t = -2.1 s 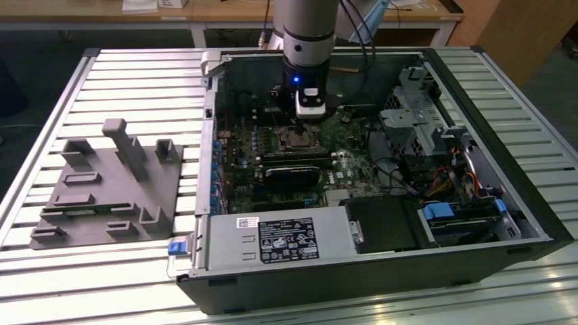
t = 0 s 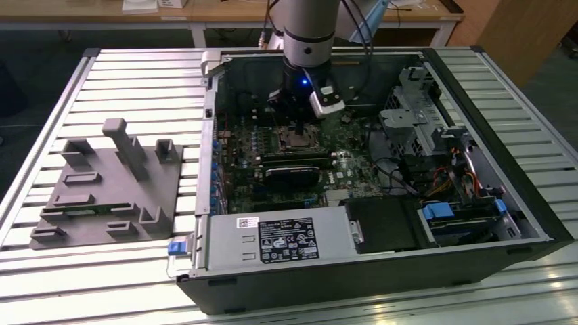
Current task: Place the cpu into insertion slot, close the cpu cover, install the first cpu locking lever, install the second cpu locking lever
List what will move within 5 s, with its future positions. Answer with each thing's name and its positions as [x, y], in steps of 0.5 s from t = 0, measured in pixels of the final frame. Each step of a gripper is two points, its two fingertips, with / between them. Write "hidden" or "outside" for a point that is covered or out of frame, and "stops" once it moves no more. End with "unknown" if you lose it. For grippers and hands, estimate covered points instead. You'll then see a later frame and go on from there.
gripper: [300, 136]/[300, 136] [300, 136]/[299, 136] [300, 137]/[299, 137] [300, 139]/[299, 139] [298, 140]/[298, 140] [296, 141]/[295, 141] [291, 142]/[291, 142] [287, 143]/[287, 143] stops

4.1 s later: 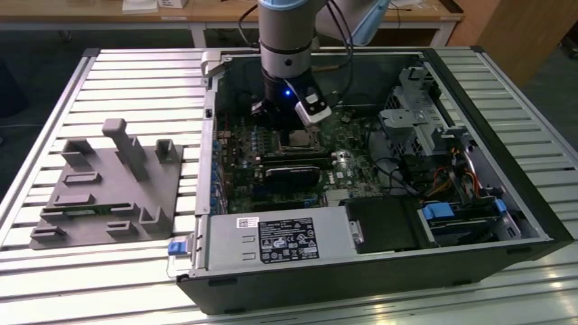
gripper: [286, 144]/[286, 144] [286, 145]/[286, 145] [287, 145]/[287, 145] [288, 145]/[288, 145] [288, 145]/[288, 145] [289, 143]/[288, 143] [289, 141]/[289, 141] [294, 141]/[294, 141] [300, 141]/[300, 141] [301, 139]/[300, 139] [301, 134]/[301, 134]

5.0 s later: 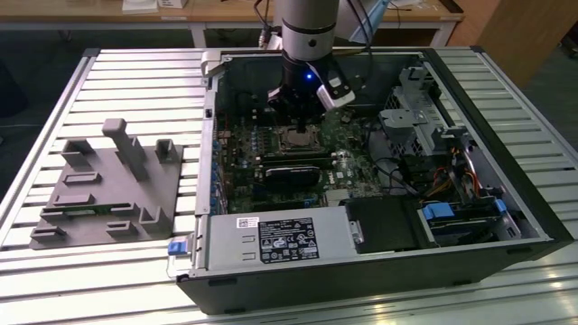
gripper: [301, 134]/[301, 134] [301, 134]/[301, 134] [301, 134]/[301, 134] [299, 134]/[299, 134] [296, 134]/[296, 134] [292, 134]/[292, 134] [289, 135]/[289, 135] [286, 135]/[285, 135] [282, 135]/[282, 135] [280, 135]/[279, 135] [276, 135]/[276, 135]

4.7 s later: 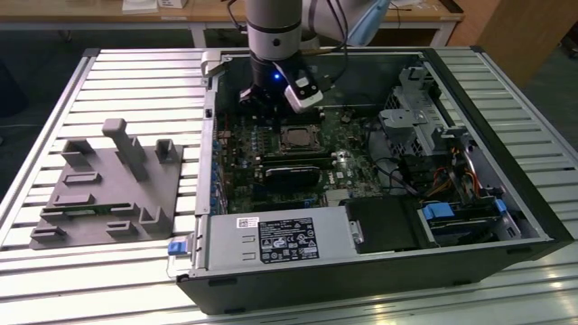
metal cpu locking lever: [274, 117] [274, 117] [274, 117] [274, 117] [274, 117] [274, 117] [274, 117] [277, 118] [281, 118] [284, 118] [288, 118]
gripper: [278, 135]/[278, 135] [275, 135]/[274, 135] [272, 135]/[272, 135] [270, 132]/[269, 132] [269, 129]/[269, 129] [268, 126]/[268, 126] [265, 119]/[265, 119] [265, 117]/[265, 117] [267, 117]/[267, 117] [273, 116]/[272, 117] [279, 116]/[279, 116]

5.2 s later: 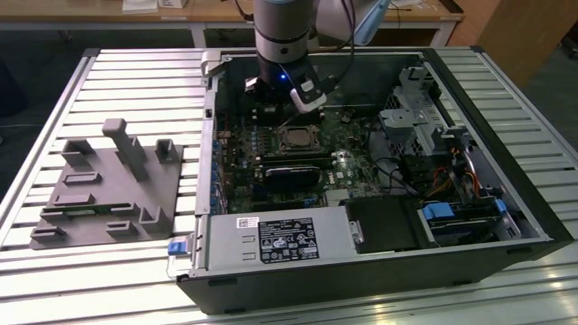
gripper: [281, 116]/[281, 116] [283, 117]/[283, 117] [283, 117]/[283, 117] [286, 119]/[285, 119] [288, 121]/[287, 121] [289, 121]/[289, 121] [293, 121]/[292, 121] [297, 120]/[297, 120] stops

